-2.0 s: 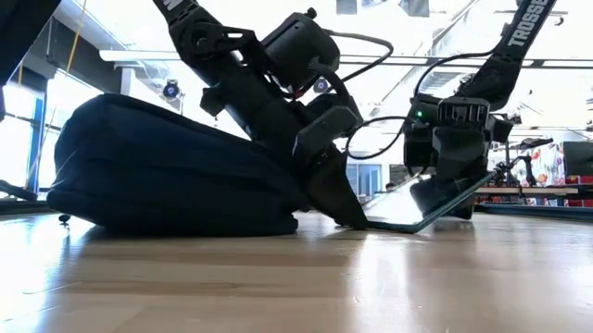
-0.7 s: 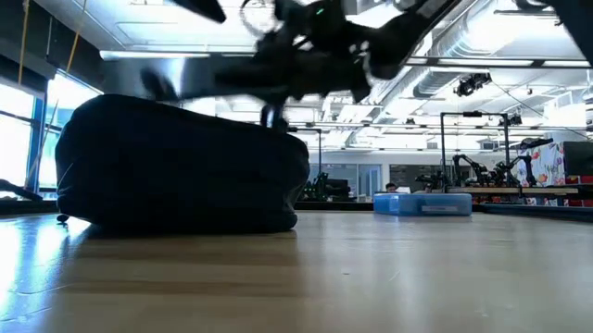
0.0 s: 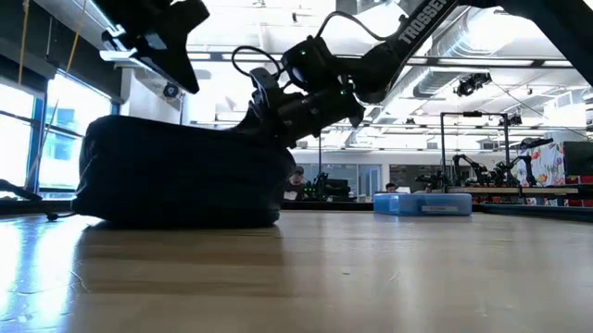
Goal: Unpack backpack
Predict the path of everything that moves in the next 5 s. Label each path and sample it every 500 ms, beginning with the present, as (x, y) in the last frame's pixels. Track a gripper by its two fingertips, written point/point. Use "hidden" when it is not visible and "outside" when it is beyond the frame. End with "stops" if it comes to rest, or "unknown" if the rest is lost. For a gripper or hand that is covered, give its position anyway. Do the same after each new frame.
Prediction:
blue plastic box with label: (423, 203) (423, 203) (423, 203) (423, 203) (421, 204) (413, 204) (407, 206) (402, 207) (391, 205) (347, 148) (303, 91)
robot's left gripper: (198, 79)/(198, 79) (199, 97)/(202, 97) (194, 105)/(197, 105) (205, 103)/(207, 103) (214, 66)/(216, 65) (298, 95)/(298, 95) (343, 130)/(343, 130) (347, 184)/(347, 184) (347, 208)/(347, 208) (346, 184)/(346, 184) (251, 49)/(251, 49)
robot's right gripper: (219, 147)/(223, 156) (223, 133)/(226, 155) (237, 170)/(246, 170) (240, 166)/(241, 167) (370, 147)/(373, 147) (416, 200)/(420, 200) (407, 162)/(408, 167) (449, 191)/(461, 219) (412, 180)/(425, 221) (405, 169)/(408, 191) (348, 79)/(345, 97)

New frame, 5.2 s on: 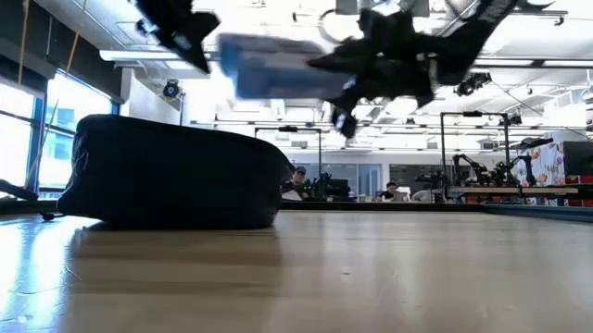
dark navy zippered bag: (176, 174) (176, 174) (176, 174) (179, 175) (187, 177) (195, 179) (196, 179) (196, 179) (197, 179) (209, 175) (222, 170)
blue plastic box with label: (285, 68) (227, 119) (221, 128) (223, 132) (230, 139) (238, 146) (239, 147) (238, 147) (240, 148) (249, 154) (260, 167)
robot's left gripper: (211, 62)/(211, 62) (203, 105)/(210, 105) (220, 164)/(228, 160) (236, 168)/(236, 168) (256, 91)/(256, 91) (237, 103)/(237, 103) (242, 73)/(242, 75) (227, 124)/(234, 132) (234, 163)/(238, 163) (258, 80)/(258, 80) (253, 55)/(253, 55)
robot's right gripper: (307, 71)/(303, 90) (241, 121)/(240, 141) (246, 137)/(245, 157) (250, 149)/(250, 168) (265, 163)/(265, 181) (265, 166)/(266, 183) (266, 168)/(266, 185) (263, 168)/(263, 186) (264, 169)/(265, 186) (272, 174)/(274, 190) (276, 171)/(281, 197)

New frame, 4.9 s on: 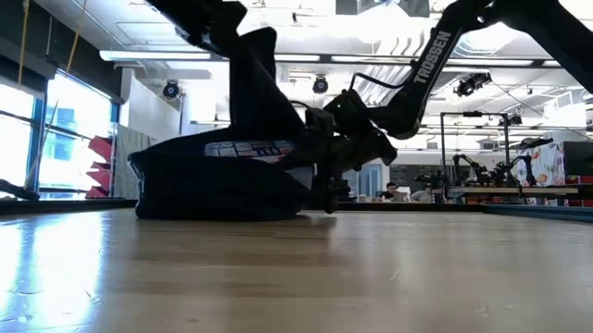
blue plastic box with label: (260, 166) (257, 165) (250, 157) hidden hidden hidden hidden hidden hidden hidden hidden
robot's left gripper: (255, 50)/(255, 50) (240, 66)/(240, 66) (225, 86)/(225, 86) (220, 91)/(220, 91) (232, 76)/(232, 76) (244, 78)/(244, 78) (251, 85)/(251, 85) (270, 87)/(272, 84) (286, 43)/(281, 38) (164, 125)/(147, 131) (279, 163)/(278, 163)
robot's right gripper: (276, 172)/(280, 194) (277, 152)/(281, 185) (278, 146)/(281, 170) (299, 123)/(292, 137) (320, 144)/(293, 157) (266, 171)/(259, 166) (276, 171)/(272, 167) (355, 128)/(345, 129) (395, 85)/(373, 99) (406, 104)/(380, 118) (402, 96)/(375, 111)

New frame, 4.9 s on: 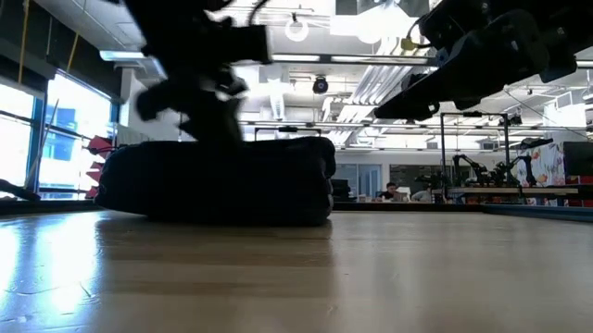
dark navy zippered bag: (217, 181) (280, 155) (343, 174) (343, 177) (361, 173) (379, 170) (387, 168) (387, 168) (390, 165) (391, 164) (383, 168)
robot's left gripper: (248, 153)/(247, 154) (395, 91)/(395, 92) (359, 15)/(355, 5) (215, 109)/(199, 115) (260, 148)/(262, 153) (328, 102)/(329, 102) (342, 111)/(342, 111) (341, 112)/(341, 112) (334, 116)/(334, 116) (334, 116)/(334, 116) (298, 124)/(298, 124)
robot's right gripper: (402, 100)/(375, 115) (390, 98)/(372, 107) (397, 101)/(379, 104) (448, 69)/(404, 75) (523, 27)/(447, 57) (434, 113)/(377, 80) (326, 136)/(327, 82) (325, 110)/(325, 109) (365, 31)/(365, 31) (356, 60)/(356, 60) (377, 48)/(377, 48)

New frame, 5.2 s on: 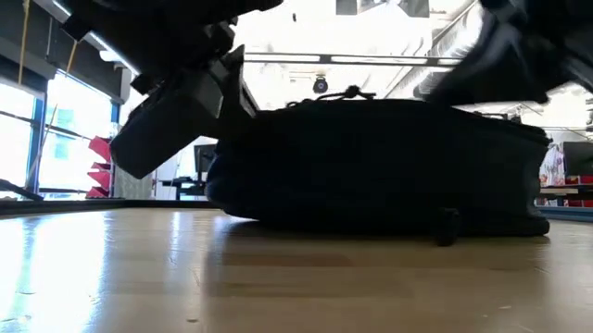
dark navy zippered bag: (378, 169) (372, 170) (374, 169) (374, 169) (374, 170) (374, 170) (374, 171) (372, 174) (363, 179) (360, 177) (375, 174)
robot's left gripper: (276, 124)/(276, 124) (282, 122)/(282, 122) (284, 124)/(284, 124) (284, 124)/(284, 124) (282, 127)/(282, 127) (281, 128)/(281, 128) (281, 129)/(281, 129) (281, 130)/(281, 130) (239, 141)/(239, 141) (227, 109)/(228, 115) (327, 18)/(335, 21)
robot's right gripper: (424, 103)/(424, 103) (467, 81)/(466, 81) (365, 99)/(351, 91) (359, 107)/(358, 106) (368, 91)/(367, 90) (373, 113)/(358, 107) (357, 112)/(350, 108) (346, 121)/(344, 119) (456, 170)/(456, 170) (549, 125)/(549, 125) (462, 67)/(462, 67)

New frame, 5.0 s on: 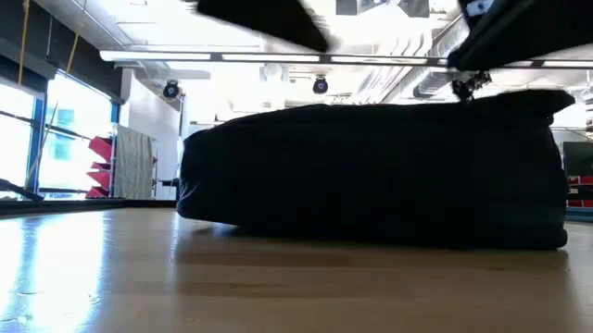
dark navy zippered bag: (375, 174) (395, 172) (375, 175) (387, 152) (416, 145) (428, 155) (428, 155) (429, 166) (399, 176) (352, 161) (335, 156)
robot's left gripper: (327, 18)/(335, 21) (449, 78)/(464, 94) (389, 112)/(390, 113) (264, 115)/(263, 122) outside outside outside (521, 42)/(527, 40) (340, 82)/(340, 82) outside outside
robot's right gripper: (462, 67)/(462, 67) outside outside outside outside outside (532, 26)/(532, 26) outside outside outside outside

